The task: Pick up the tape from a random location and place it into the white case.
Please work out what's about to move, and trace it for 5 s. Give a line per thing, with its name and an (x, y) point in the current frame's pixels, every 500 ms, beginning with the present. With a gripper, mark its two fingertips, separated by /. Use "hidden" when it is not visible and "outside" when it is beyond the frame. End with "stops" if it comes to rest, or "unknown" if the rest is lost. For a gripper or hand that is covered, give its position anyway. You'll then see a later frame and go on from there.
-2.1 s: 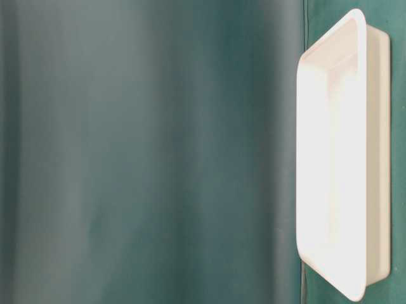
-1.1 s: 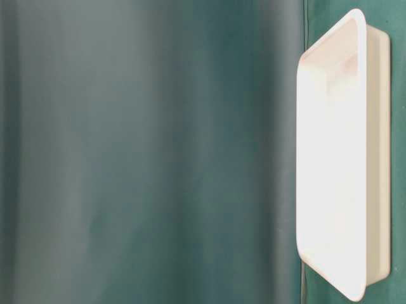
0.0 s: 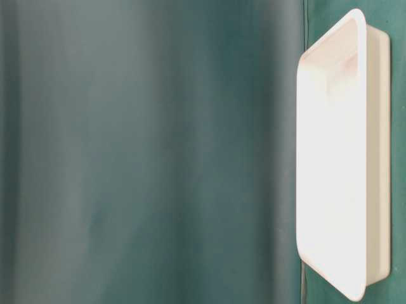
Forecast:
left gripper: outside outside (84, 264)/(62, 272) (82, 120)/(32, 155) (166, 112)/(121, 122) (250, 105)/(209, 88) (310, 107)/(271, 77) (325, 115)/(284, 88) (344, 113)/(295, 89) (373, 111)/(312, 92) outside

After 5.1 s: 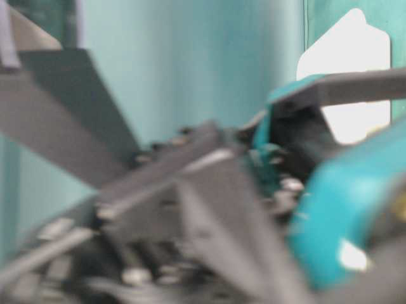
red tape roll: hidden hidden hidden hidden hidden hidden hidden (232, 165) (223, 148) (214, 125) (199, 119)
left gripper: outside outside outside outside outside outside outside (271, 158)/(243, 133) (259, 150)/(235, 128) (239, 132)/(222, 118) (212, 125)/(204, 120)

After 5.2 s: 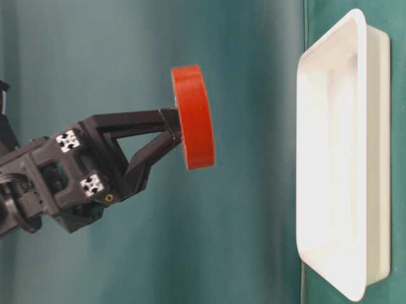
red tape roll: (193, 117) (190, 140) (188, 148) (188, 148) (205, 150) (263, 154) (308, 159) (330, 160) (341, 159) (345, 158) (345, 158)
left gripper: (202, 123)/(197, 120) (197, 143)/(192, 141) (195, 151)/(191, 150) (195, 151)/(191, 150) (211, 153)/(207, 152) (269, 157)/(265, 156) (315, 163)/(311, 161) (338, 163)/(334, 162) (343, 161)/(339, 160) (324, 157)/(319, 155) (291, 153)/(287, 149)

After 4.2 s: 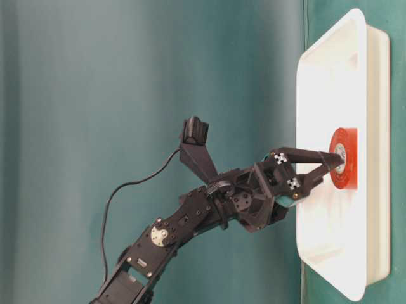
left gripper: (344, 160)/(339, 159) (311, 156)/(307, 153) (279, 151)/(274, 147) outside outside outside outside outside outside outside outside
right gripper: outside outside outside outside outside outside outside outside (139, 3)/(145, 0) (145, 34)/(152, 9) (157, 56)/(163, 26)

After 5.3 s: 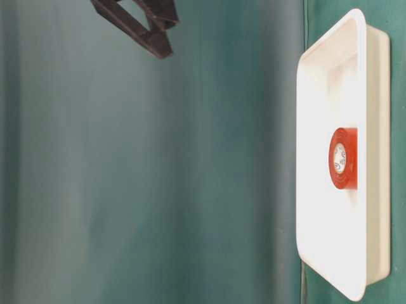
right gripper: (167, 55)/(174, 24) (233, 50)/(250, 18) (275, 45)/(299, 12) (283, 32)/(306, 0) (291, 21)/(311, 0) (291, 27)/(311, 0) (291, 27)/(311, 0) (300, 28)/(319, 3) (349, 32)/(358, 18) (397, 37)/(397, 32) (405, 47)/(405, 39)

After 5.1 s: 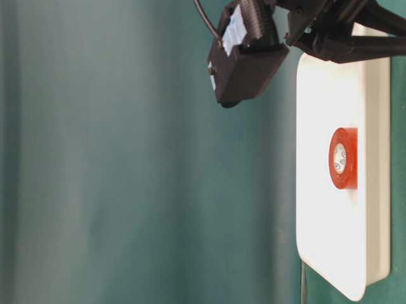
white tape roll: hidden hidden hidden (380, 56) (304, 59) (235, 55) (214, 51) (214, 50) (212, 56) (209, 65) (206, 72)
right gripper: (405, 49)/(405, 39) (405, 41)/(405, 30) (397, 43)/(404, 27) (389, 46)/(403, 24) (309, 51)/(322, 29) (239, 50)/(248, 28) (218, 47)/(226, 24) (218, 46)/(226, 24) (216, 52)/(223, 33) (212, 63)/(218, 48) (209, 70)/(215, 57)

